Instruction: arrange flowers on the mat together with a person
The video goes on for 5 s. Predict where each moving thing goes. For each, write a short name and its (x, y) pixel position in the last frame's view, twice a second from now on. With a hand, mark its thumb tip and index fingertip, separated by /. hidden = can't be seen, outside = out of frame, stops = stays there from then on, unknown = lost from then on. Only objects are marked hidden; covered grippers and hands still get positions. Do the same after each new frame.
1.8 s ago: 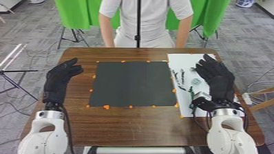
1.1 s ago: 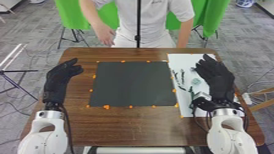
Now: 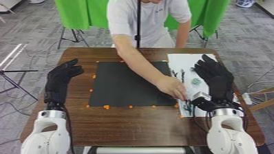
leafy green sprig: (188, 103) (151, 98) (114, 94) (110, 94) stops
thin branched sprig with buds: (226, 103) (226, 103) (226, 103) (226, 103) (226, 103) hidden (226, 103) (226, 103) (226, 103) (228, 104) (223, 98)
right robot hand: (194, 69)/(203, 55) (193, 69)/(202, 55) (193, 69)/(201, 55) (193, 69)/(201, 55) (193, 68)/(201, 55) (208, 71)/(214, 56) (229, 81)/(236, 73) (230, 94)/(240, 87) (224, 99)/(235, 91) (223, 102)/(230, 97) (222, 94)/(228, 90)
human hand (person's right) on the left: (185, 93)/(187, 99) (150, 90)/(149, 96) (115, 88)/(112, 93) (113, 76)/(105, 81) (118, 55)/(111, 59) (119, 47)/(115, 51) stops

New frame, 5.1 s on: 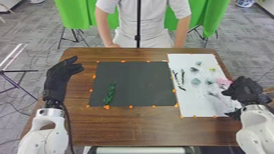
thin branched sprig with buds: (222, 97) (187, 77) (147, 74) (134, 87) (132, 88) (129, 90) stops
left robot hand: (83, 68)/(77, 57) (80, 72)/(74, 60) (81, 74)/(75, 63) (83, 75)/(79, 63) (84, 74)/(79, 63) (85, 74)/(80, 62) (86, 73)/(81, 62) (87, 74)/(80, 62) (86, 75)/(80, 63) (85, 77)/(79, 65) (84, 77)/(78, 66)
right robot hand: (222, 93)/(228, 89) (187, 72)/(193, 69) (147, 70)/(152, 67) (133, 82)/(138, 79) (128, 84)/(135, 80) (123, 85)/(131, 80) (132, 77)/(137, 70) (165, 60)/(166, 50) (186, 71)/(199, 56) (191, 75)/(206, 61) (191, 76)/(205, 62)
human hand (person's right) on the left: (120, 47)/(116, 51) (120, 47)/(116, 51) (120, 47)/(116, 51) (120, 47)/(116, 51) (120, 47)/(115, 51) (120, 47)/(115, 51) (120, 47)/(115, 51) (120, 47)/(115, 51) (120, 47)/(115, 51) (120, 44)/(116, 48) (127, 42)/(126, 46)

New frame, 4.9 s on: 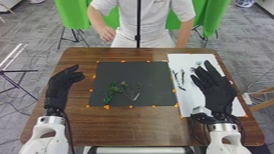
dark V-shaped sprig: (179, 80) (179, 80) (176, 80) (167, 85) (158, 90) (152, 93) stops
right robot hand: (191, 76)/(205, 62) (191, 76)/(205, 62) (190, 77)/(204, 62) (189, 77)/(202, 63) (189, 77)/(200, 63) (188, 77)/(199, 63) (188, 78)/(199, 64) (193, 72)/(200, 61) (198, 69)/(202, 61) (195, 76)/(202, 67) (192, 80)/(198, 71)
human hand (person's right) on the left: (115, 35)/(113, 39) (176, 70)/(175, 74) (172, 72)/(171, 77) (164, 78)/(162, 83) (155, 83)/(152, 88) (142, 76)/(139, 80) (124, 51)/(121, 55) (118, 46)/(115, 50) (117, 47)/(114, 52) (118, 47)/(114, 52) outside

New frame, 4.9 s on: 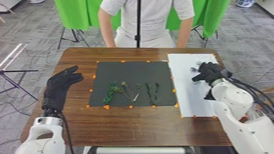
pale teal flower: (196, 82) hidden hidden (134, 60) hidden hidden hidden hidden hidden (107, 89) (107, 89)
left robot hand: (83, 78)/(77, 67) (81, 78)/(75, 66) (76, 79)/(70, 68) (59, 85)/(53, 74) (59, 86)/(52, 74) (62, 85)/(56, 74) (65, 85)/(59, 74) (66, 85)/(60, 75) (66, 86)/(61, 76) (67, 87)/(61, 77) (75, 82)/(68, 72)
right robot hand: (192, 80)/(199, 70) (192, 83)/(196, 75) (184, 83)/(185, 76) (142, 65)/(141, 58) (108, 76)/(104, 69) (91, 88)/(85, 80) (98, 90)/(91, 81) (101, 78)/(95, 64) (104, 62)/(99, 43) (106, 46)/(102, 22) (191, 57)/(205, 37)

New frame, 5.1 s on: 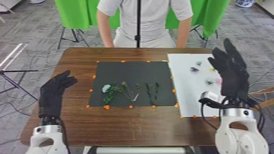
pale blue flower: (210, 81) (210, 81) hidden hidden (141, 61) (128, 68) (116, 76) (113, 77) stops
left robot hand: (77, 80)/(70, 71) (77, 74)/(69, 65) (77, 77)/(70, 67) (77, 79)/(70, 69) (74, 80)/(67, 70) (74, 80)/(67, 70) (74, 80)/(67, 70) (74, 80)/(67, 70) (73, 80)/(65, 71) (71, 81)/(64, 71) (71, 81)/(63, 71)
right robot hand: (208, 59)/(226, 39) (202, 68)/(221, 52) (201, 70)/(220, 53) (200, 72)/(219, 55) (200, 72)/(219, 55) (199, 72)/(218, 56) (198, 73)/(216, 56) (199, 73)/(216, 56) (226, 62)/(237, 48) (227, 74)/(232, 63) (220, 86)/(223, 76)
human hand (person's right) on the left: outside (117, 38)/(116, 42) (168, 60)/(167, 66) (197, 75)/(196, 81) (141, 59)/(139, 63) (128, 58)/(123, 65) (114, 58)/(108, 66) (116, 47)/(111, 51) stops

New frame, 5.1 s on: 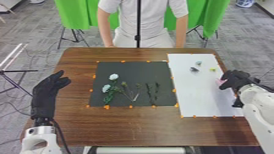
pink flower: (223, 82) (224, 83) (195, 61) (135, 69) (112, 79) (116, 83) (121, 87) stops
left robot hand: (71, 81)/(63, 71) (70, 81)/(63, 71) (68, 81)/(61, 71) (70, 81)/(62, 71) (73, 79)/(66, 70) (73, 78)/(66, 69) (73, 79)/(66, 69) (73, 79)/(66, 69) (74, 79)/(67, 69) (75, 79)/(68, 69) (78, 79)/(71, 69)
right robot hand: (219, 88)/(221, 79) (221, 86)/(223, 80) (194, 64)/(193, 58) (134, 70)/(131, 64) (110, 79)/(105, 73) (112, 84)/(107, 77) (117, 88)/(112, 80) (121, 84)/(116, 76) (126, 75)/(121, 66) (138, 69)/(136, 60) (159, 71)/(163, 60)
human hand (person's right) on the left: (116, 47)/(113, 51) (116, 47)/(112, 51) (116, 47)/(112, 51) (116, 47)/(112, 51) (116, 47)/(112, 51) (116, 47)/(112, 51) (116, 47)/(112, 51) (116, 47)/(112, 51) (116, 47)/(112, 51) (119, 46)/(115, 50) (125, 43)/(123, 47)

